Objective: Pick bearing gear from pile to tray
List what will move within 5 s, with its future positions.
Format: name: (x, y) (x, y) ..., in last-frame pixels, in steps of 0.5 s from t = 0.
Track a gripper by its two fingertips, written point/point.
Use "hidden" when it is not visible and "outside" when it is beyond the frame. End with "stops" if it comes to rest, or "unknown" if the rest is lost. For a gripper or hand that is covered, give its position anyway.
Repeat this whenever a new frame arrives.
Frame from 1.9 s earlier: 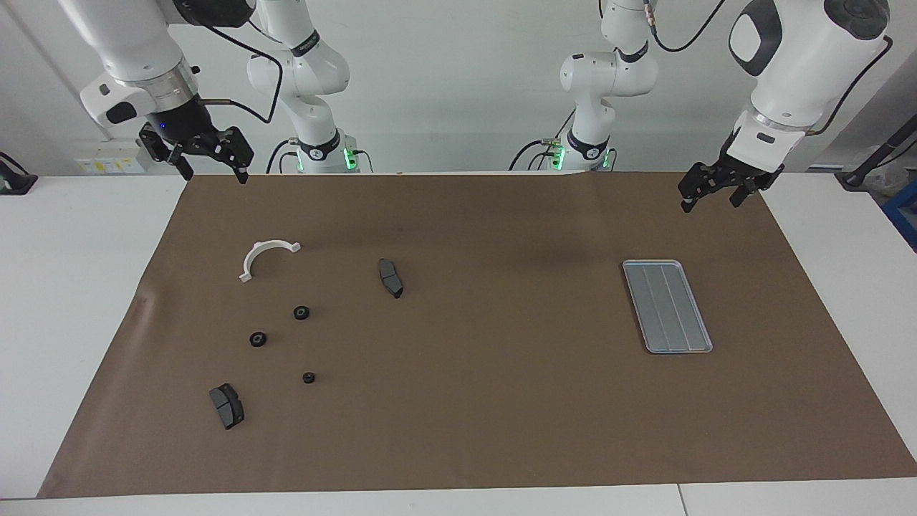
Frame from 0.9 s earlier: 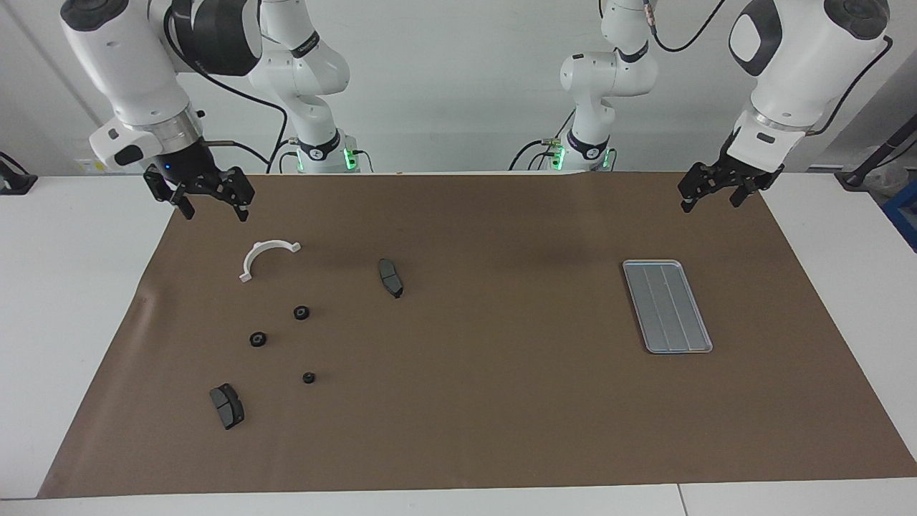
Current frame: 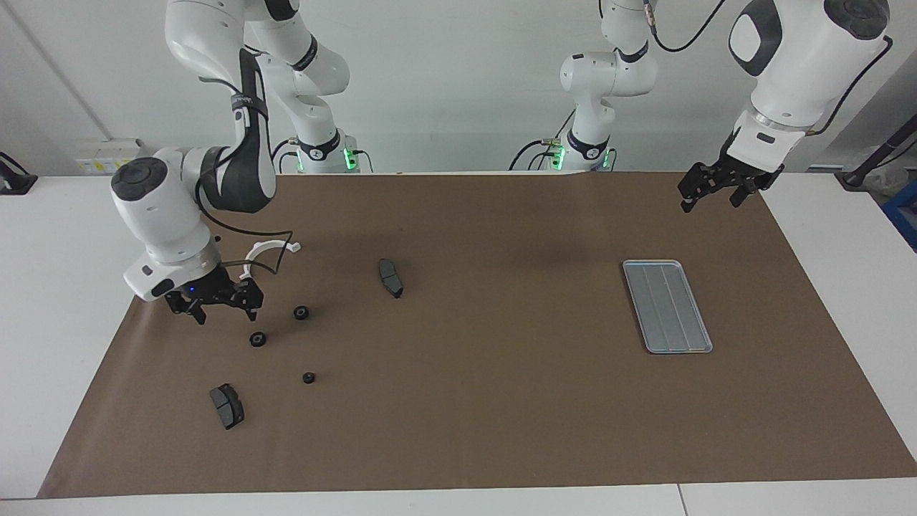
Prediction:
black bearing gear: (258, 340) (258, 340) (258, 340) (258, 340) (258, 340) (258, 337) (318, 317) (403, 298) (459, 298) (481, 300) (481, 300)
robot's right gripper: (209, 335)/(255, 331) (224, 344)/(267, 341) (233, 342)/(272, 339) (240, 342)/(269, 339) (249, 341)/(264, 340) (265, 322)/(281, 322) (356, 302)/(372, 304) (433, 296)/(447, 299) (477, 295)/(490, 299) (461, 292)/(496, 302) (364, 293)/(405, 304)

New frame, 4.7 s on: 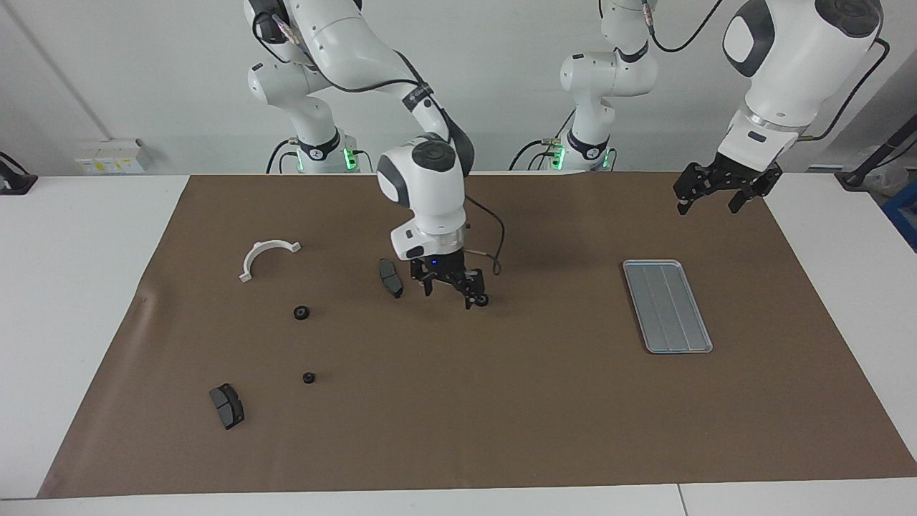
black bearing gear: (481, 300) (481, 300) (481, 300) (481, 300) (481, 300) (481, 300) (481, 300) (481, 300) (482, 300) (487, 302) (510, 311)
black bearing gear: (301, 312) (301, 312) (301, 312) (301, 312) (301, 312) (301, 312) (301, 312) (300, 313) (303, 312) (310, 301) (314, 291)
robot's left gripper: (687, 209)/(734, 207) (647, 212)/(695, 209) (555, 239)/(600, 234) (501, 283)/(543, 277) (469, 306)/(509, 301) (463, 308)/(501, 305) (460, 303)/(497, 300) (463, 304)/(497, 301) (473, 303)/(490, 302) (475, 303)/(489, 302) (536, 321)/(551, 318)
robot's right gripper: (432, 295)/(468, 307) (307, 296)/(351, 303) (265, 308)/(307, 301) (272, 311)/(312, 302) (275, 311)/(313, 302) (279, 313)/(313, 306) (285, 314)/(310, 309) (290, 315)/(306, 311) (298, 315)/(313, 312) (301, 296)/(317, 294) (311, 289)/(327, 288)

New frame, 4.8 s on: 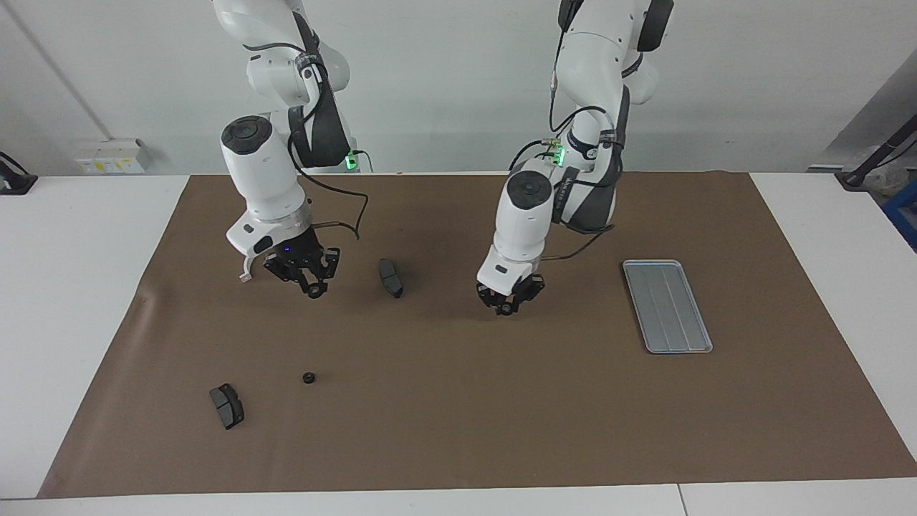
black bearing gear: (506, 310) (517, 314) (661, 313) stops
black bearing gear: (314, 291) (314, 291) (460, 267) (484, 272) (486, 283) stops
robot's left gripper: (496, 311)/(510, 309) (598, 318)/(613, 316) (662, 313)/(677, 313) (655, 309)/(672, 309) (644, 310)/(683, 310) (575, 311)/(613, 307) (494, 289)/(531, 285) (470, 287)/(502, 285) (472, 289)/(498, 287) (475, 287)/(490, 286) (481, 292)/(495, 291)
robot's right gripper: (306, 290)/(322, 289) (365, 277)/(381, 278) (460, 266)/(474, 267) (480, 268)/(494, 269) (477, 282)/(497, 282) (426, 296)/(466, 300) (316, 331)/(359, 334) (271, 355)/(316, 354) (282, 370)/(325, 367) (284, 374)/(321, 372) (291, 374)/(319, 373)

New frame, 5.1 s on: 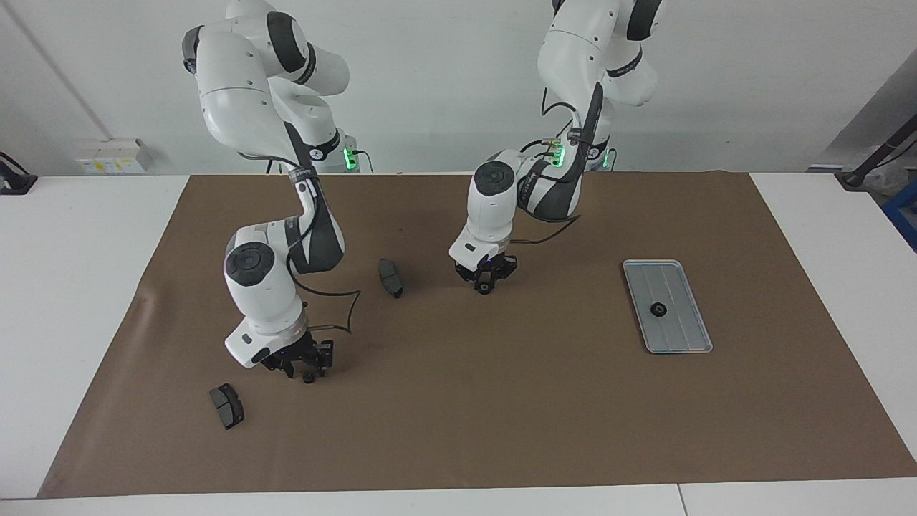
black bearing gear: (484, 287) (600, 312) (651, 307) (677, 297) (671, 287) stops
small black bearing gear: (308, 377) (308, 377) (307, 378) (327, 365) (416, 324) (486, 299) stops
robot's left gripper: (490, 298)/(504, 296) (595, 312)/(610, 309) (679, 297)/(695, 298) (670, 284)/(684, 286) (663, 282)/(692, 285) (637, 284)/(678, 285) (591, 287)/(630, 283) (547, 295)/(585, 288) (487, 312)/(525, 307) (476, 312)/(505, 309) (477, 307)/(500, 306)
robot's right gripper: (292, 374)/(319, 373) (297, 376)/(314, 376) (301, 376)/(312, 376) (348, 345)/(359, 346) (448, 308)/(458, 309) (487, 298)/(497, 300) (475, 301)/(499, 304) (402, 313)/(444, 321) (301, 311)/(347, 319) (267, 267)/(316, 276) (208, 217)/(257, 225)

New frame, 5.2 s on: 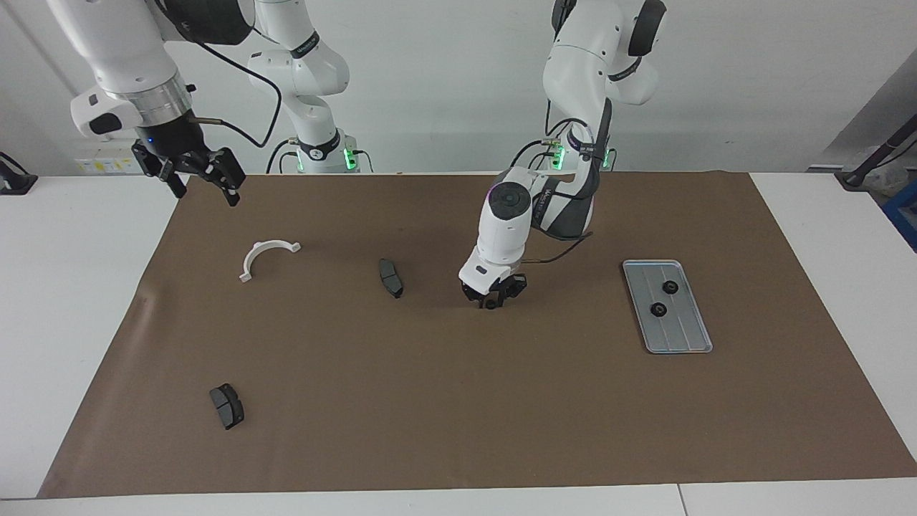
small black bearing gear: (490, 304) (490, 304) (490, 304) (525, 319) (564, 322) (668, 308) (688, 310) (688, 322) stops
robot's left gripper: (480, 306)/(499, 305) (481, 304)/(495, 303) (483, 303)/(492, 303) (512, 316)/(521, 314) (611, 313)/(621, 312) (677, 302)/(687, 303) (690, 310)/(699, 309) (684, 312)/(709, 311) (693, 288)/(727, 286) (698, 223)/(740, 223) (703, 187)/(751, 188)
robot's right gripper: (183, 194)/(232, 202) (171, 176)/(220, 182) (172, 180)/(222, 186) (173, 179)/(223, 184) (179, 170)/(230, 175) (184, 172)/(234, 177) (180, 177)/(231, 182) stops

